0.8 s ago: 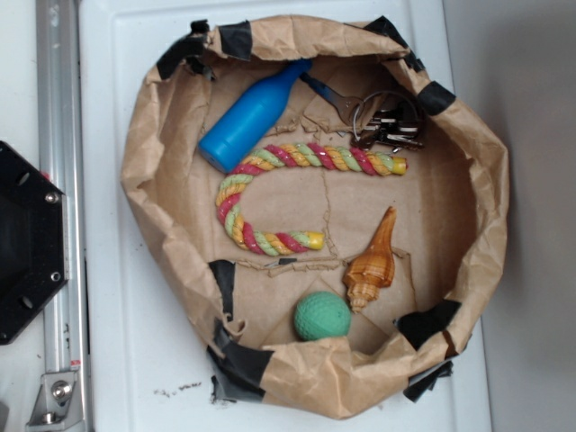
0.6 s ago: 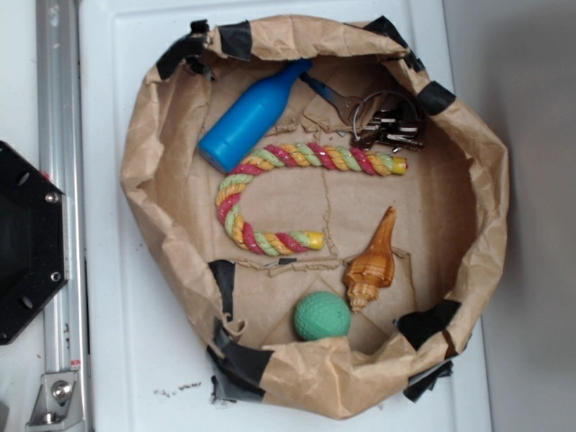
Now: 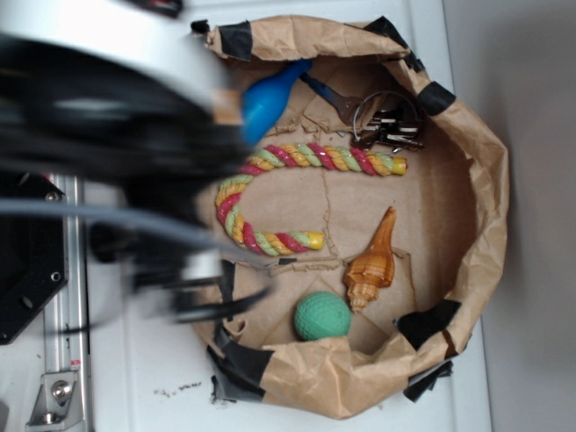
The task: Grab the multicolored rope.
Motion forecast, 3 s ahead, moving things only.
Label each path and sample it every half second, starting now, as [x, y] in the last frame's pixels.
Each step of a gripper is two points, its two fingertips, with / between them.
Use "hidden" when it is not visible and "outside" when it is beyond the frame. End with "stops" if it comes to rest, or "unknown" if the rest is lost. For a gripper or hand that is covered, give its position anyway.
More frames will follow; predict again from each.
multicolored rope: [288, 191] [288, 191] [288, 191] [289, 192] [290, 193] [276, 194] [267, 194]
blue plastic bottle: [250, 119] [250, 119] [250, 119] hidden hidden hidden [234, 108]
robot's right gripper: [167, 127]/[177, 253] [321, 129]/[337, 219] [317, 99]/[331, 181] [320, 106]/[329, 181] [329, 133]/[333, 182] [321, 150]/[323, 182] [282, 157]/[293, 193]

